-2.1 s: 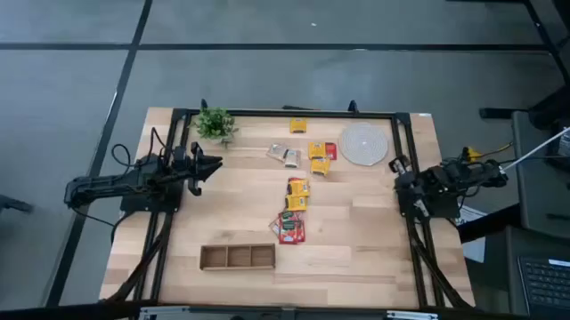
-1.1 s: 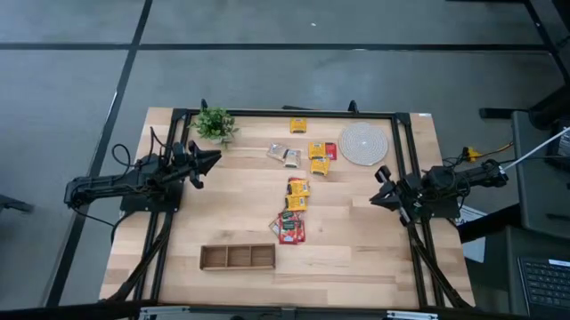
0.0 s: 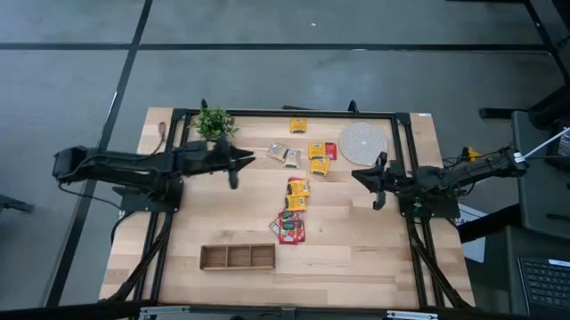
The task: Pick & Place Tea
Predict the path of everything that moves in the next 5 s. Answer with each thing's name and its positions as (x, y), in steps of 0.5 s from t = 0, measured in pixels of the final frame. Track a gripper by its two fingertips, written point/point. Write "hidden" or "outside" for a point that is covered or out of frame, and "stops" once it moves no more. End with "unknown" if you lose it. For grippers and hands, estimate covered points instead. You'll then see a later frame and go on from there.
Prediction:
robot's left gripper: (256, 154)/(257, 158) (280, 168)/(281, 172) (293, 181)/(293, 186) (292, 181)/(292, 185) (291, 186)/(291, 188) (291, 187)/(291, 187) (294, 187)/(294, 187) stops
robot's right gripper: (349, 175)/(350, 173) (325, 187)/(325, 184) (320, 178)/(321, 177) (318, 186)/(319, 185) (315, 187)/(316, 186) (313, 189)/(318, 184) (311, 189)/(317, 185) (308, 189)/(312, 186) (309, 188)/(311, 186) stops

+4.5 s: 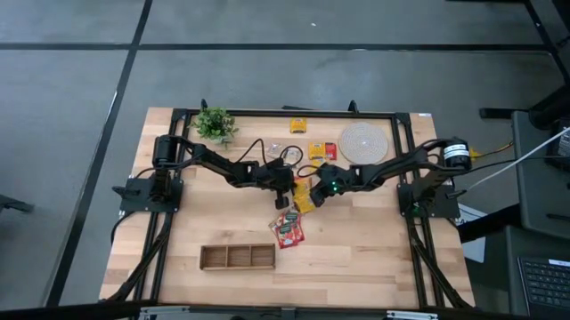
yellow tea packet: (301, 187) (302, 184) (303, 182) (305, 176) (306, 162) (299, 158) (300, 159) (298, 171) (297, 184) (298, 189) (297, 189)
robot's left gripper: (298, 186)/(298, 186) (298, 185)/(298, 186) (292, 179)/(293, 183) (296, 168)/(298, 174) (295, 158)/(298, 161) (300, 159)/(301, 164) (299, 163)/(299, 164) (287, 169)/(287, 170) (286, 181)/(286, 181) (293, 189)/(293, 189) (294, 189)/(294, 189)
robot's right gripper: (311, 191)/(311, 190) (310, 190)/(310, 190) (311, 188)/(311, 188) (318, 173)/(318, 173) (319, 156)/(319, 156) (308, 157)/(308, 157) (311, 160)/(311, 160) (310, 177)/(312, 170) (306, 190)/(307, 182) (305, 193)/(305, 186) (306, 193)/(305, 192)

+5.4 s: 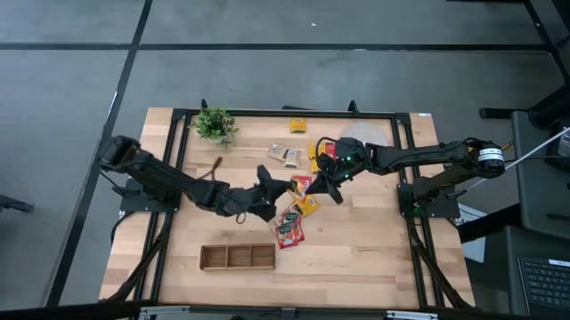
yellow tea packet: (296, 188) (292, 180) (289, 171) (289, 167) (289, 166) (287, 171) (275, 211) (261, 254) (263, 253) (262, 248) (262, 248)
robot's left gripper: (290, 183)/(290, 186) (273, 167)/(276, 177) (277, 162)/(280, 171) (279, 162)/(281, 168) (280, 165)/(280, 165) (279, 168)/(279, 168) (266, 205)/(266, 205) (254, 248)/(254, 248) stops
robot's right gripper: (307, 193)/(306, 193) (304, 183)/(304, 183) (300, 173)/(300, 173) (297, 170)/(297, 170) (297, 171)/(297, 169) (299, 175)/(300, 171) (311, 203)/(309, 195) (309, 209)/(309, 201) stops

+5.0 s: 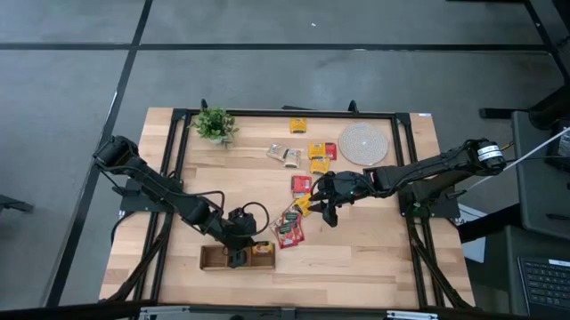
robot's left gripper: (255, 244)/(255, 244) (254, 247)/(254, 247) (254, 245)/(255, 248) (255, 235)/(254, 241) (267, 192)/(268, 198) (280, 182)/(281, 187) (293, 180)/(293, 181) (294, 187)/(294, 188) stops
robot's right gripper: (308, 209)/(309, 201) (308, 209)/(309, 200) (307, 207)/(309, 199) (307, 205)/(309, 196) (305, 192)/(309, 184) (306, 188)/(311, 181) (314, 190)/(319, 184) (314, 190)/(319, 184) (309, 185)/(315, 179) (309, 181)/(314, 176) (304, 183)/(309, 178)

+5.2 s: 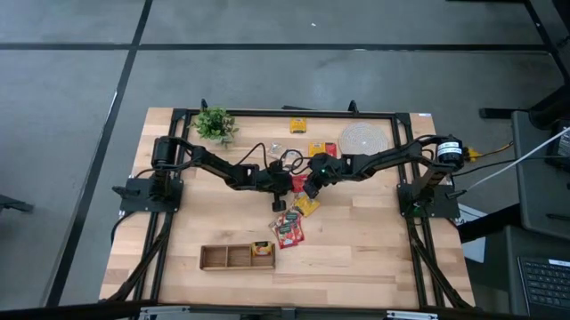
red tea packet: (300, 183) (297, 182) (289, 176) (284, 171) (276, 173) (273, 175) (272, 176) (271, 180) (272, 191) (273, 205) (276, 212)
robot's left gripper: (292, 189)/(292, 190) (288, 188)/(288, 189) (272, 175)/(273, 176) (261, 170)/(263, 171) (262, 168)/(265, 172) (263, 170)/(265, 176) (263, 170)/(265, 176) (265, 177)/(265, 177) (262, 197)/(262, 197) (263, 207)/(263, 207) (265, 212)/(265, 212)
robot's right gripper: (305, 181)/(307, 179) (303, 179)/(303, 178) (296, 173)/(296, 173) (290, 168)/(290, 167) (282, 169)/(282, 168) (279, 173)/(279, 173) (278, 172)/(278, 172) (277, 175)/(277, 173) (284, 203)/(283, 194) (291, 212)/(287, 206) (293, 211)/(289, 207)

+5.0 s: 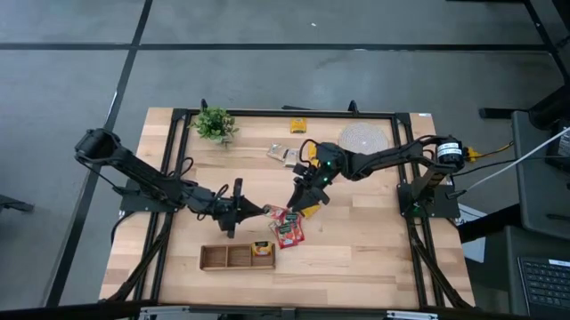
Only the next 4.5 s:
red tea packet: (276, 212) (279, 209) (280, 206) (281, 204) (281, 204) (281, 204) (280, 200) (277, 195) (274, 190) (273, 188)
robot's left gripper: (265, 212)/(265, 212) (273, 211)/(273, 211) (273, 208)/(273, 208) (274, 204)/(274, 204) (274, 199)/(273, 201) (273, 192)/(274, 204) (266, 185)/(269, 200) (265, 179)/(270, 189) (263, 183)/(267, 192) (267, 186)/(267, 187)
robot's right gripper: (293, 211)/(289, 207) (293, 208)/(289, 205) (293, 207)/(290, 205) (292, 206)/(291, 206) (292, 206)/(291, 206) (292, 206)/(292, 206) (292, 204)/(292, 204) (285, 195)/(285, 195) stops

